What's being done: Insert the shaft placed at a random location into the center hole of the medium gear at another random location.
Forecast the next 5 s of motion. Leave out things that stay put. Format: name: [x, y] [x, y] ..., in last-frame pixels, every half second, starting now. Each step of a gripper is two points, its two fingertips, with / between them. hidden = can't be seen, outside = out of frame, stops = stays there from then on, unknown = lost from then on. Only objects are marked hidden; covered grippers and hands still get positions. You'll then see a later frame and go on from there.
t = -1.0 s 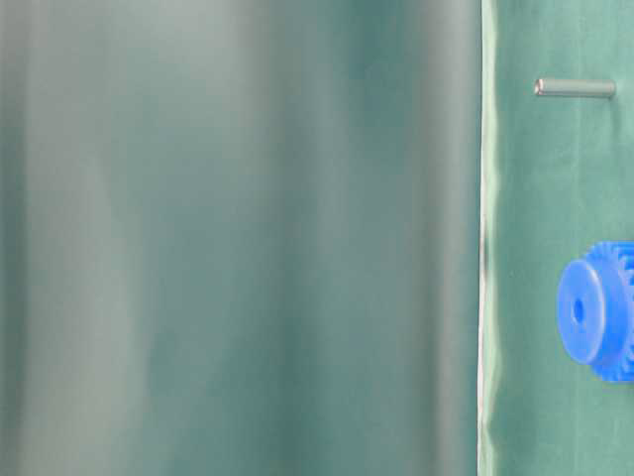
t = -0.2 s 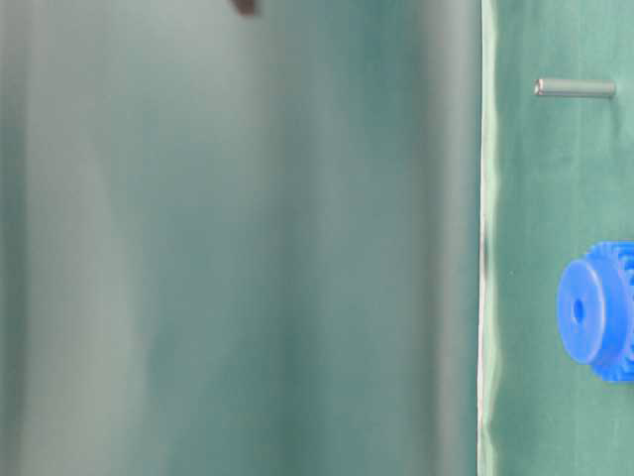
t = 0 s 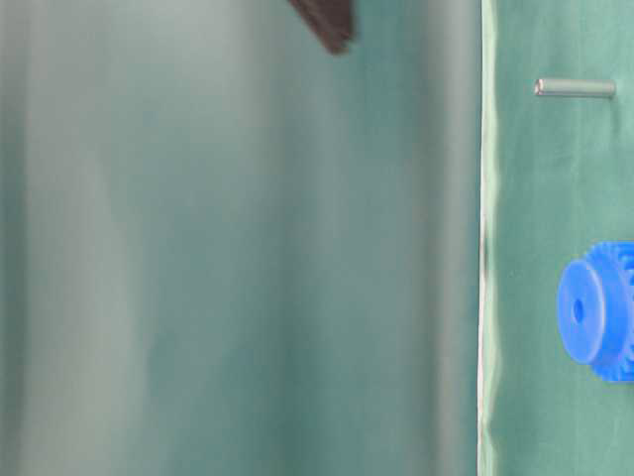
silver metal shaft: [576, 87] [576, 87] [576, 87] [576, 87] [567, 88] [511, 89] [473, 106] [479, 182] [490, 281] [498, 309] [513, 309]
black robot gripper: [347, 42]/[337, 53] [502, 89]/[474, 88] [556, 99]/[523, 93] [562, 109]/[535, 103] [541, 107]/[530, 104] [484, 107]/[474, 104] [447, 124]/[438, 120] [450, 202]/[443, 195] [459, 302]/[452, 292] [467, 330]/[459, 321] [481, 331]/[473, 321]

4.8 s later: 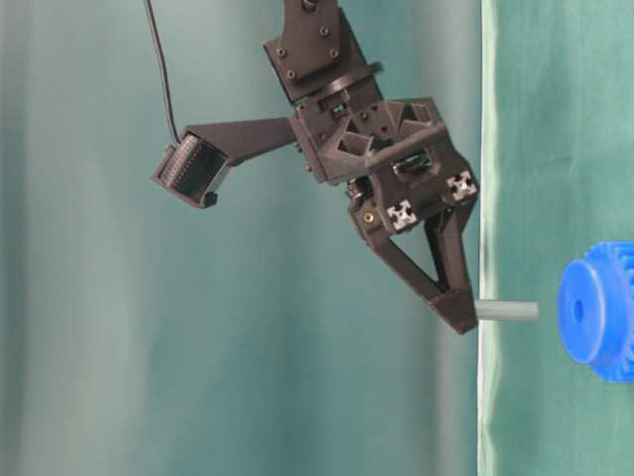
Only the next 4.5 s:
silver metal shaft: [498, 310] [534, 307] [543, 307] [497, 313] [527, 312] [572, 311] [597, 310] hidden hidden [600, 310]
black robot gripper: [466, 332]/[459, 322] [502, 329]/[493, 320] [511, 333]/[502, 323] [464, 336]/[457, 326] [494, 335]/[485, 325] [541, 333]/[531, 323] [570, 331]/[559, 322] [580, 336]/[555, 320] [552, 343]/[512, 316] [477, 342]/[445, 316]

